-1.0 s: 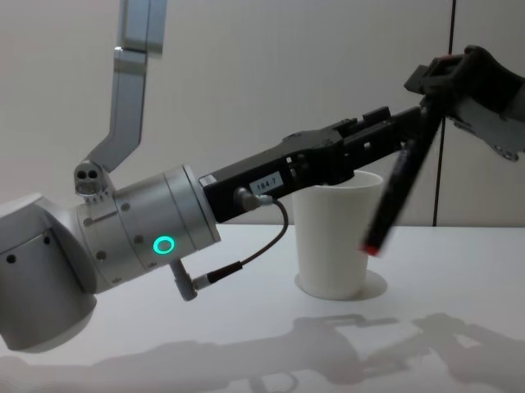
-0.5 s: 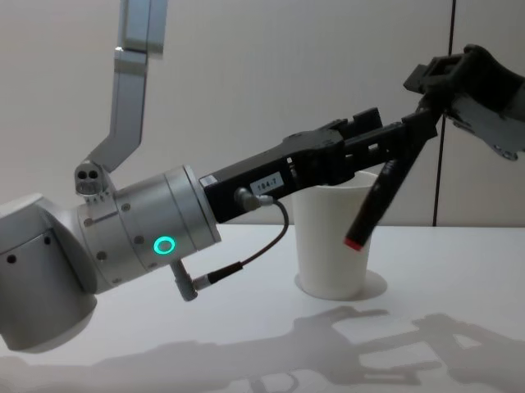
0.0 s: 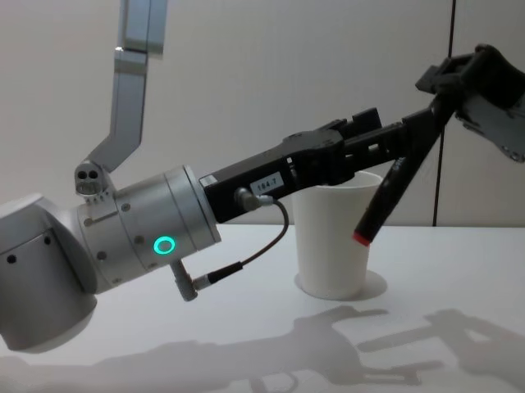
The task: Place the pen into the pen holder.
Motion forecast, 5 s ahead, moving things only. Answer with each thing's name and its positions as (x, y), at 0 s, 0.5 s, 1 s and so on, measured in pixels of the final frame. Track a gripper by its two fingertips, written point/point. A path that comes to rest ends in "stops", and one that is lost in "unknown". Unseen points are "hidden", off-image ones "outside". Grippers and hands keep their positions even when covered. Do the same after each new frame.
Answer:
black marker pen with red ends: (414, 151) (434, 131) (447, 112) (447, 93) (440, 82) (422, 80) (401, 92) (382, 134) (349, 218) stops
right gripper: (440, 82)/(422, 81) (463, 74)/(444, 73) (478, 62)/(459, 62) (480, 45)/(462, 46) (476, 29)/(459, 31) (453, 24)/(438, 27) (422, 38)/(409, 42) (391, 43)/(391, 56) (368, 36)/(405, 82) (364, 34)/(409, 87) (374, 35)/(420, 86)

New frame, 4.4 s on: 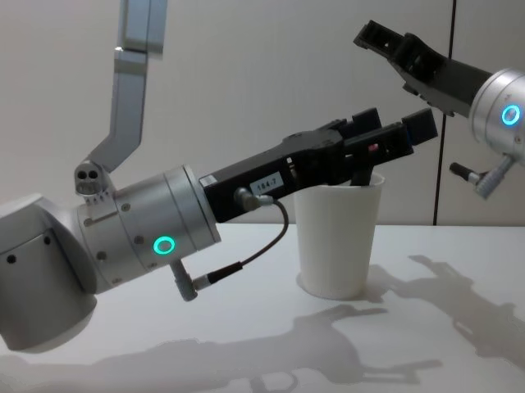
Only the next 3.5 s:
left gripper: (432, 124)/(373, 118) (430, 127)/(371, 121) (428, 130)/(369, 124) (421, 139)/(362, 132) (390, 167)/(329, 155) (353, 186)/(290, 169) (309, 192)/(242, 171) (272, 195)/(203, 170)
right gripper: (362, 34)/(407, 87) (372, 35)/(418, 86) (382, 36)/(429, 85) (393, 49)/(440, 88) (415, 106)/(468, 120) (440, 160)/(512, 159) (449, 178)/(523, 173) (454, 186)/(523, 180)

